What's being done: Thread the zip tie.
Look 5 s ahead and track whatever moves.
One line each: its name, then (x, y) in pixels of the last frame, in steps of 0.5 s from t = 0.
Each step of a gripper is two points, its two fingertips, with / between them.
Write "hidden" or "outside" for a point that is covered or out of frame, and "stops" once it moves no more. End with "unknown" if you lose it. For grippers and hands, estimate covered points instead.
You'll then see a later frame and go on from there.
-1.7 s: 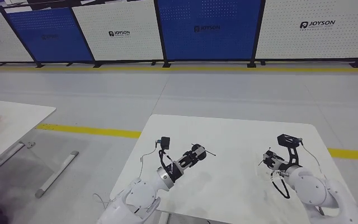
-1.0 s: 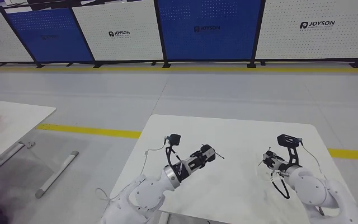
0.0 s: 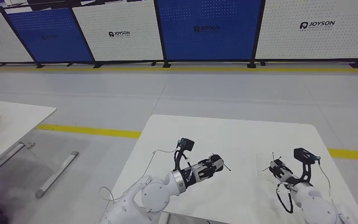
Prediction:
black zip tie: (222, 162) (222, 162) (222, 162) (224, 165) (222, 164) (217, 159) (213, 155) stops
black zip tie: (272, 164) (273, 164) (274, 165) (274, 166) (274, 166) (274, 166) (272, 164) (268, 160) (260, 157) (244, 156) (237, 156)
robot's left gripper: (224, 160)/(224, 160) (224, 160)/(224, 160) (224, 160)/(224, 160) (229, 165)/(229, 165) (225, 162)/(225, 162) (213, 152)/(214, 152) (216, 153)/(216, 153) stops
robot's right gripper: (271, 162)/(271, 162) (271, 162)/(271, 163) (273, 164)/(273, 164) (273, 164)/(273, 164) (273, 164)/(273, 164) (273, 164)/(273, 164) (273, 164)/(273, 164) (264, 156)/(264, 156) (253, 157)/(253, 157) (236, 154)/(237, 154) (235, 153)/(236, 154)

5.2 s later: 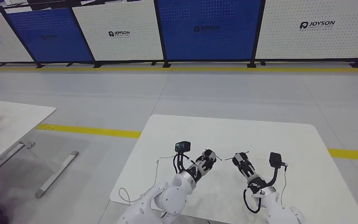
black zip tie: (237, 156) (238, 160) (238, 161) (236, 161) (234, 159) (240, 157) (248, 158) (257, 160) (257, 160) (250, 161) (242, 161)
robot's right gripper: (235, 153)/(236, 154) (237, 157)/(237, 157) (237, 157)/(237, 157) (235, 158)/(235, 158) (232, 156)/(232, 156) (236, 155)/(236, 155) (253, 155)/(253, 155) (256, 156)/(256, 156) (256, 156)/(256, 156) (255, 156)/(256, 156) (241, 158)/(241, 158)

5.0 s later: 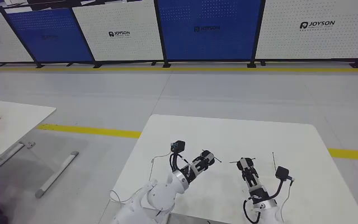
black zip tie: (242, 161) (240, 161) (237, 160) (235, 160) (234, 160) (235, 160) (233, 161) (232, 160) (233, 161) stops
robot's right gripper: (241, 158)/(241, 158) (236, 159)/(236, 159) (236, 157)/(236, 157) (235, 157)/(235, 157) (233, 157)/(233, 157) (235, 157)/(235, 157) (232, 157)/(232, 157) (232, 157)/(232, 157) (232, 157)/(232, 157) (230, 157)/(230, 157) (234, 158)/(234, 158)

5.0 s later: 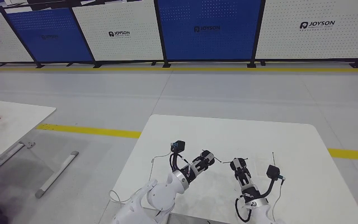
black zip tie: (235, 161) (233, 161) (232, 160) (233, 160) (232, 160) (229, 160) (229, 160) (228, 158) stops
robot's right gripper: (234, 158)/(234, 158) (233, 157)/(233, 157) (233, 157)/(233, 157) (233, 157)/(233, 157) (232, 157)/(232, 157) (229, 157)/(229, 157) (230, 157)/(230, 157) (227, 155)/(227, 155) (229, 154)/(229, 154) (226, 153)/(226, 153) (230, 153)/(230, 153)

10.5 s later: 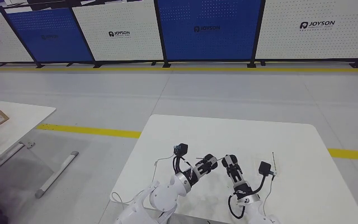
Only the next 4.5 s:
black zip tie: (206, 159) (208, 161) (210, 156) (209, 156) (209, 157) (205, 149) (205, 148) (208, 148) (206, 146) (209, 149)
black zip tie: (223, 158) (223, 160) (225, 159) (225, 159) (224, 160) (223, 149) (223, 147) (225, 146) (223, 142) (227, 146)
robot's left gripper: (216, 157)/(216, 157) (218, 159)/(218, 159) (214, 157)/(219, 155) (212, 154)/(213, 154) (214, 155)/(214, 155) (208, 145)/(208, 145) (208, 144)/(208, 144) (211, 145)/(211, 145) (208, 143)/(208, 143) (212, 146)/(212, 146)
robot's right gripper: (226, 155)/(226, 155) (226, 155)/(226, 155) (229, 156)/(229, 156) (230, 156)/(230, 156) (228, 156)/(228, 156) (228, 157)/(233, 164) (225, 159)/(238, 163) (221, 162)/(238, 161) (215, 167)/(239, 160) (215, 161)/(231, 157)

